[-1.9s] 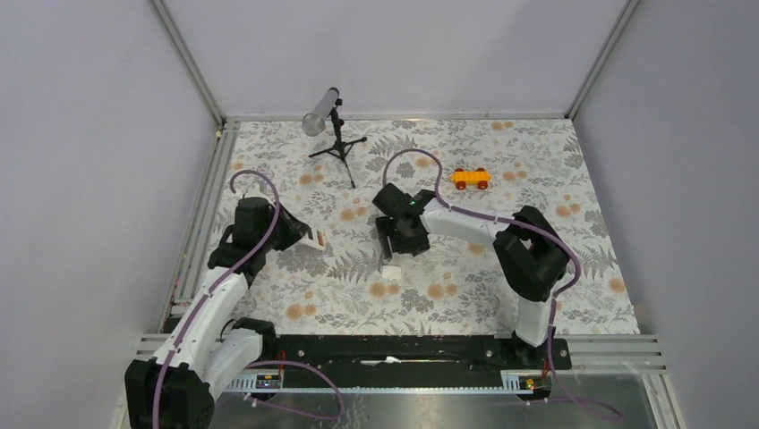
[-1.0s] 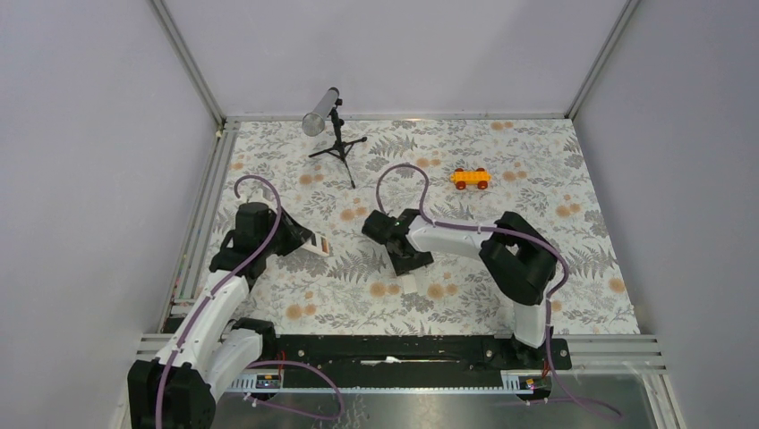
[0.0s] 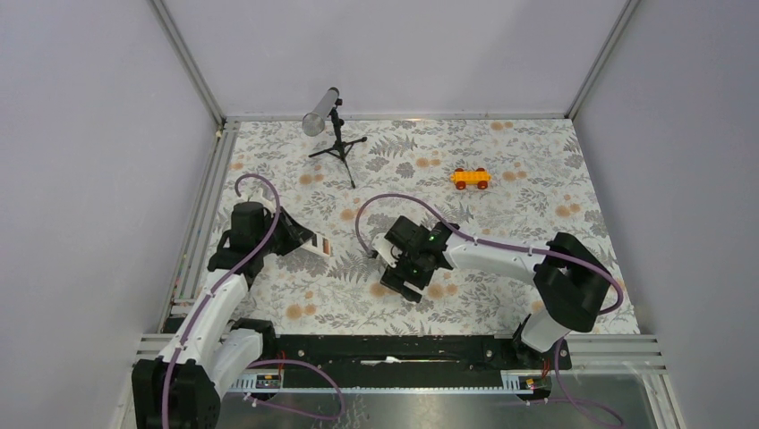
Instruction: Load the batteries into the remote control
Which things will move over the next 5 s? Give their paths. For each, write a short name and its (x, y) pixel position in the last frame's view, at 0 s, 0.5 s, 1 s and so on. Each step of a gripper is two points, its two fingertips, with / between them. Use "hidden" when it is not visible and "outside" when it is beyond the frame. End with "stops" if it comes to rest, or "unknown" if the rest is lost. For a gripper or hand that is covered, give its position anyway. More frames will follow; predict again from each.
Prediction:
white and red remote control: (312, 242) (312, 242) (322, 242) (355, 256) (367, 255) stops
robot's left gripper: (308, 235)/(311, 233) (306, 236)/(310, 234) (312, 236)/(316, 234) (358, 248)/(361, 247) (373, 248)/(376, 248) stops
robot's right gripper: (408, 299)/(418, 275) (411, 306)/(419, 281) (413, 301)/(419, 284) (405, 285)/(412, 268) (390, 280)/(398, 264) stops

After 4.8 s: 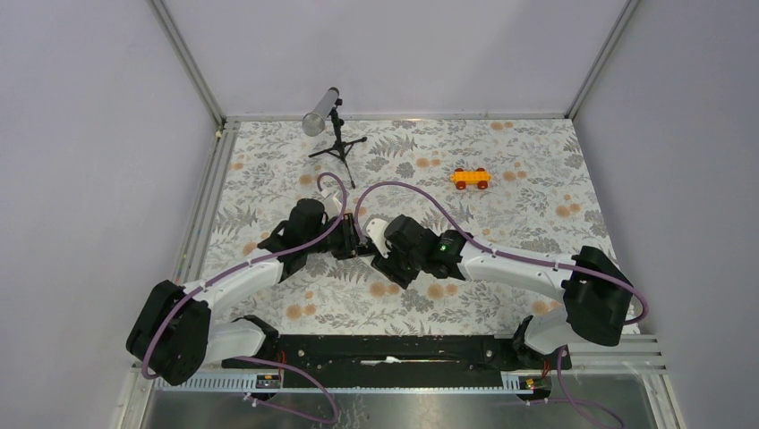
white and red remote control: (368, 255) (368, 255) (368, 252) (370, 249) (369, 243) (368, 238) (371, 232) (370, 220) (368, 206) stops
small white battery cover: hidden hidden hidden hidden hidden hidden (385, 235) (383, 224) (380, 209) (379, 202) hidden
robot's left gripper: (376, 251)/(379, 250) (377, 250)/(380, 249) (378, 247)/(380, 246) (377, 243)/(379, 241) (376, 237)/(379, 235) (376, 233)/(378, 231) (372, 229)/(374, 227) (366, 210)/(366, 207) (363, 198)/(363, 194) (362, 192)/(362, 188) (370, 191)/(369, 188)
robot's right gripper: (391, 278)/(399, 262) (390, 277)/(399, 261) (390, 273)/(400, 258) (391, 268)/(400, 253) (391, 262)/(402, 245) (384, 257)/(397, 236) (371, 236)/(395, 212) (389, 201)/(413, 206) (380, 199)/(395, 211) (379, 200)/(383, 204) (369, 197)/(372, 201)

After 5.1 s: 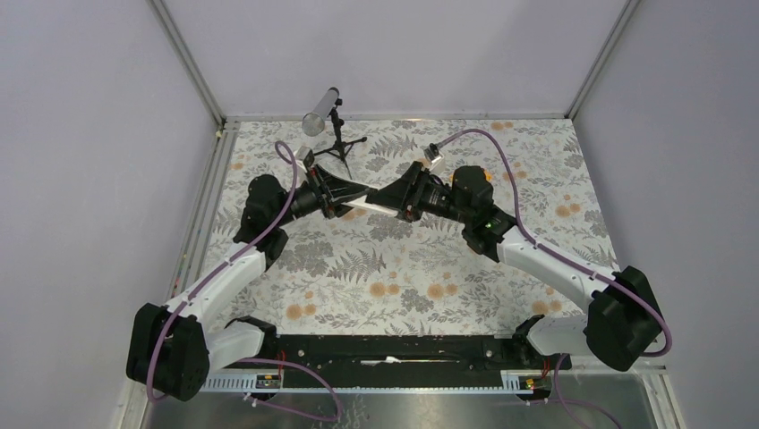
white and red remote control: (372, 203) (367, 202) (364, 198) (366, 191) (363, 213) (365, 226) (401, 229) (438, 232) (455, 233) stops
small white battery cover: hidden (377, 206) (376, 202) (378, 195) (374, 221) (375, 234) hidden hidden hidden hidden hidden
robot's left gripper: (370, 191)/(369, 188) (361, 191)/(360, 188) (360, 190)/(360, 186) (362, 183)/(361, 180) (360, 200)/(360, 199) (362, 211)/(363, 211) (332, 196)/(348, 190) (283, 204)/(311, 190) (277, 203)/(306, 191) (271, 207)/(303, 196) (245, 219)/(281, 207)
robot's right gripper: (367, 197)/(373, 205) (377, 198)/(386, 202) (380, 202)/(382, 203) (376, 192)/(377, 194) (378, 215)/(379, 207) (371, 232)/(371, 227) (379, 221)/(381, 219) (463, 238)/(467, 236) (460, 246)/(470, 242) (441, 223)/(472, 217) (557, 182)/(602, 199)

